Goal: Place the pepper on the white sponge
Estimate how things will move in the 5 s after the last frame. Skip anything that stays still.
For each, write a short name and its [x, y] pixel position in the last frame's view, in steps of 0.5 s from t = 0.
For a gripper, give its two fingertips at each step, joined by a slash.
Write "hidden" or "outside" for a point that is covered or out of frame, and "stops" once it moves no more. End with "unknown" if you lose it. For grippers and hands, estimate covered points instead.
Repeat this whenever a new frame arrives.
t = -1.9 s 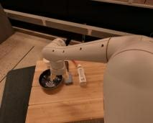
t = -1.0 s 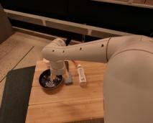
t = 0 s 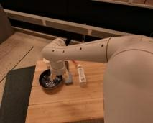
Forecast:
robot's right gripper: [54, 81]/[68, 80] [53, 76]/[68, 74] [55, 60]/[70, 56] [57, 60]/[72, 56] [67, 52]/[80, 48] [72, 48]/[84, 45] [71, 47]/[83, 45] [72, 45]/[83, 42] [71, 49]/[80, 45] [70, 53]/[80, 49] [70, 57]/[79, 53]

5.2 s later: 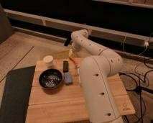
red pepper: [73, 61] [73, 61] [73, 61] [73, 61] [74, 62] [74, 62] [74, 61] [72, 57] [68, 58] [65, 60] [67, 65]
robot's right gripper: [70, 58]/[79, 55] [70, 56]/[79, 53] [67, 60]/[75, 55] [67, 62]/[75, 57] [69, 63]/[77, 59] [70, 64]/[76, 61] [74, 61]/[74, 61] [70, 58]/[71, 58] [65, 59]/[66, 58] [63, 61]/[64, 61] [65, 66]/[66, 65]

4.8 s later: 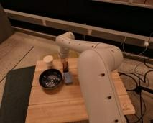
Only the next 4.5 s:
red pepper: [65, 63] [68, 68] [69, 73] [69, 73] [69, 73] [68, 74] [67, 77] [68, 78] [68, 78] [70, 78]
robot's right gripper: [63, 64]/[64, 63] [67, 69]/[68, 68] [68, 74]/[68, 73] [68, 74]/[68, 73] [67, 73]/[68, 72] [67, 75]/[68, 74] [67, 77]/[68, 76] [64, 78]/[70, 76] [62, 79]/[71, 75] [62, 79]/[72, 75]

